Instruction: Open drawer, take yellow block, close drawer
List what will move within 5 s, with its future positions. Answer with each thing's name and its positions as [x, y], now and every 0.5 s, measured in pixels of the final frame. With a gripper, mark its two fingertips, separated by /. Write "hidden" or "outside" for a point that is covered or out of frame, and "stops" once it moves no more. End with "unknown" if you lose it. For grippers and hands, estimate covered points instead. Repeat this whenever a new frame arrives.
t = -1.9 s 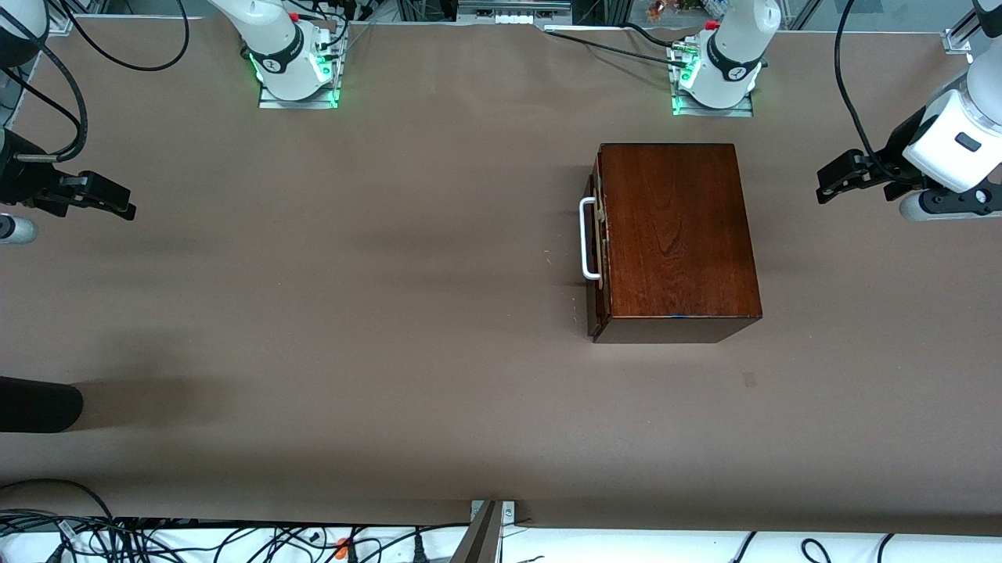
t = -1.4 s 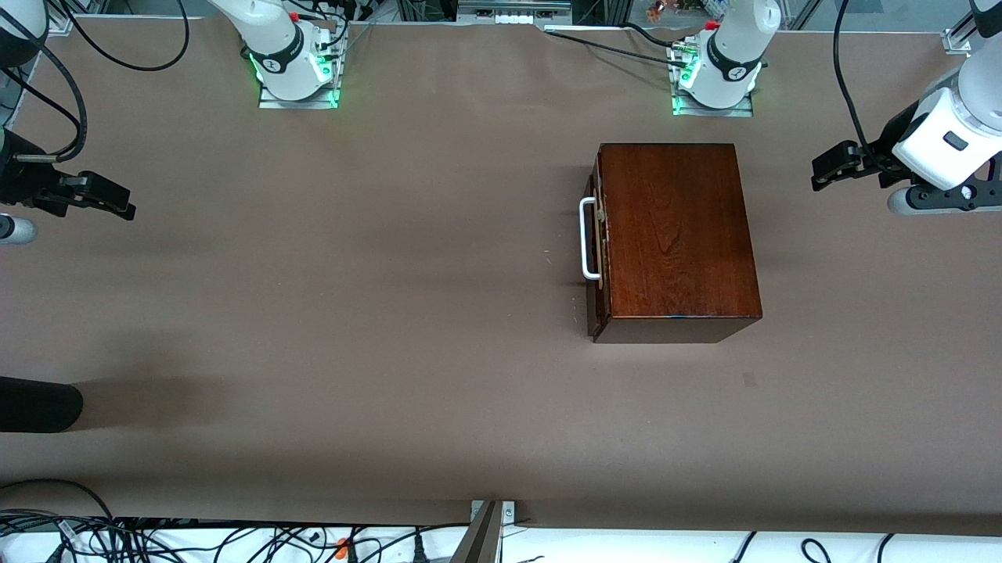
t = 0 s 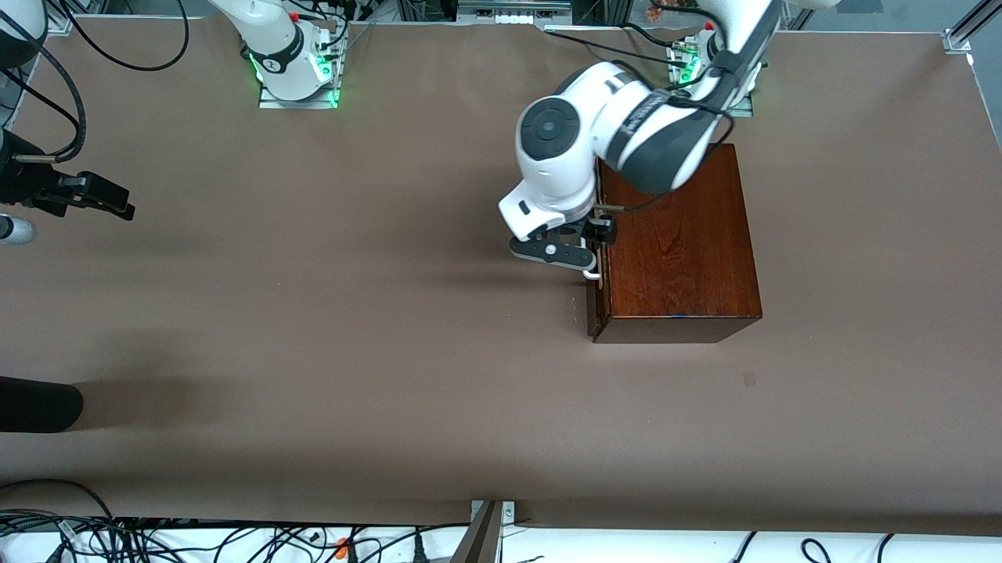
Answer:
wooden drawer with white handle: [664, 241] [664, 241] [664, 241] [663, 241] [663, 241] [657, 241] [644, 241] [630, 241] stops
robot's left gripper: [548, 233]/[596, 243] [555, 240]/[600, 245] [555, 234]/[599, 238] [549, 235]/[592, 240] [548, 236]/[590, 240] [536, 239]/[578, 241] [519, 244]/[561, 243] [502, 242]/[545, 242] [502, 238]/[545, 237] [516, 220]/[561, 215] [567, 198]/[622, 191]
robot's right gripper: [67, 211]/[129, 214] [66, 211]/[129, 214] [66, 211]/[129, 214] [66, 211]/[128, 214] [66, 211]/[128, 214] [66, 211]/[128, 214] [65, 211]/[127, 215] [67, 212]/[129, 216] [67, 213]/[129, 217] [67, 213]/[129, 217] [89, 200]/[144, 214]

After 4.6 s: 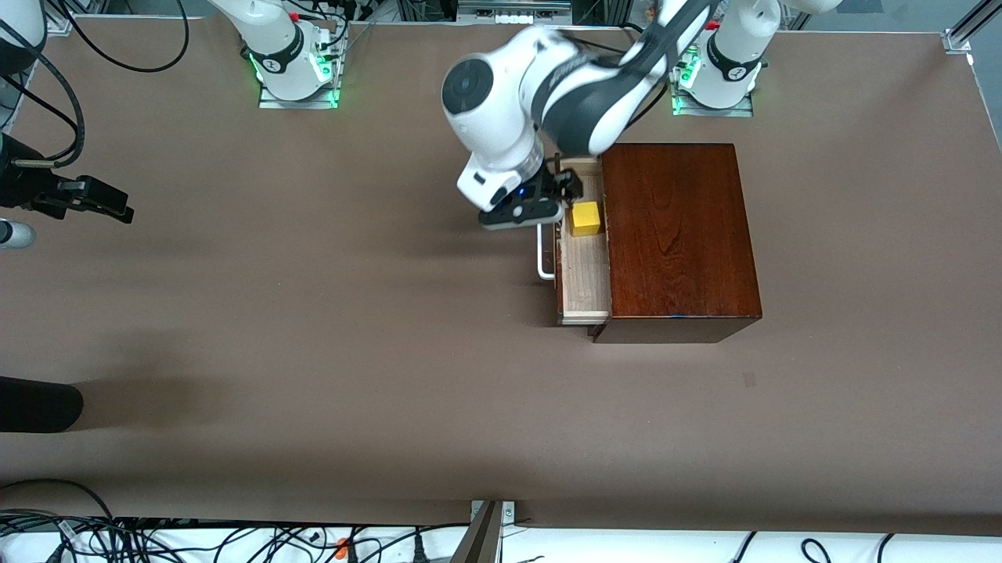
yellow block: [584, 219] [584, 219] [584, 219] [584, 219] [584, 219] [584, 219] [584, 219] [585, 219] [586, 219] [586, 203] [547, 178]
robot's left gripper: [523, 209]/[570, 203] [596, 205]/[654, 202] [694, 198]/[760, 209] [768, 206]/[832, 219] [763, 212]/[823, 225] [766, 207]/[826, 220] [802, 202]/[862, 218] [817, 201]/[877, 220] stops
robot's right gripper: [66, 213]/[128, 217] [117, 192]/[168, 212] [275, 149]/[306, 192] [407, 149]/[427, 196] [523, 150]/[527, 195] [582, 156]/[579, 201] [581, 183]/[581, 223] [582, 196]/[584, 234] [585, 210]/[587, 231] [586, 191]/[587, 215] [542, 165]/[546, 193]

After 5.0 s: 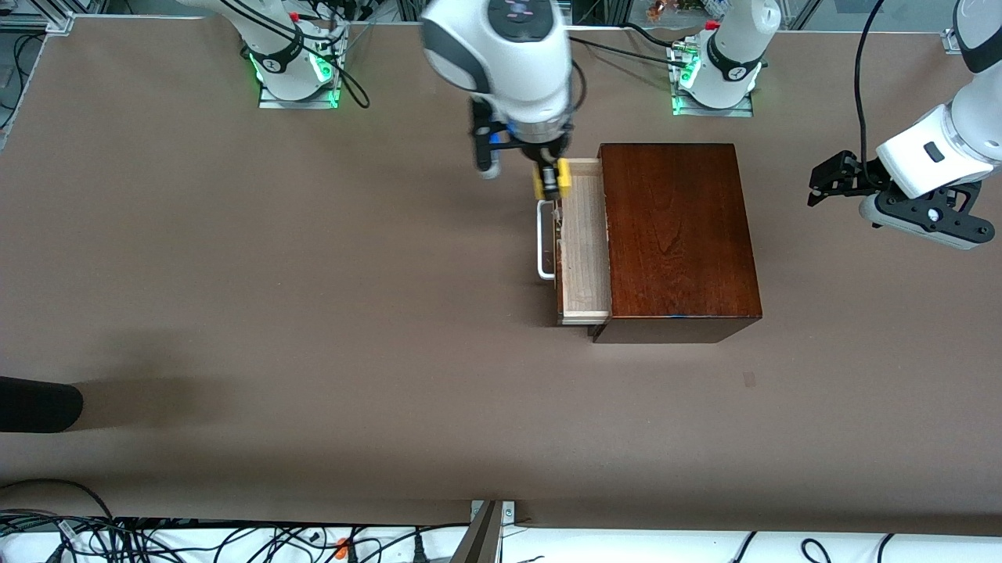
wooden drawer with white handle: [623, 241] [623, 241] [623, 241] [623, 241] [623, 241] [623, 241] [623, 241] [624, 241] [633, 241] [653, 241] [658, 241]
yellow block: [551, 178] [425, 175] [322, 186] [320, 219] [354, 239] stops
robot's left gripper: [813, 200]/[873, 220] [814, 198]/[875, 218] [808, 194]/[869, 214] [716, 186]/[768, 217] [612, 204]/[644, 249] [557, 213]/[562, 263] [527, 214]/[519, 259] [537, 220]/[527, 263] [546, 223]/[537, 266] [575, 223]/[568, 267] [590, 226]/[584, 272]
robot's right gripper: [546, 166]/[550, 193] [418, 165]/[435, 191] [284, 172]/[310, 186] [306, 221]/[331, 223] [341, 240]/[364, 239] [345, 240]/[370, 239] [307, 226]/[348, 227] [209, 222]/[254, 225] [115, 191]/[171, 196] [61, 173]/[123, 180] [71, 179]/[133, 186]

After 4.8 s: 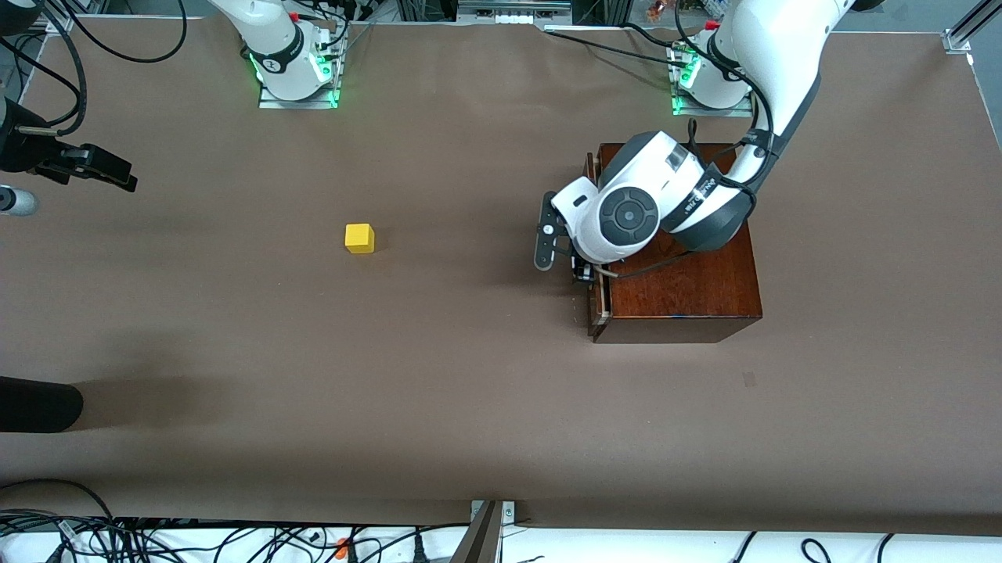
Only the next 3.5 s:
robot's left gripper: [584, 226]/[579, 271] [592, 227]/[586, 272] [597, 228]/[590, 272] [600, 228]/[593, 272] [599, 207]/[599, 256] [688, 216]/[711, 267] [755, 194]/[806, 234] [819, 197]/[887, 215]

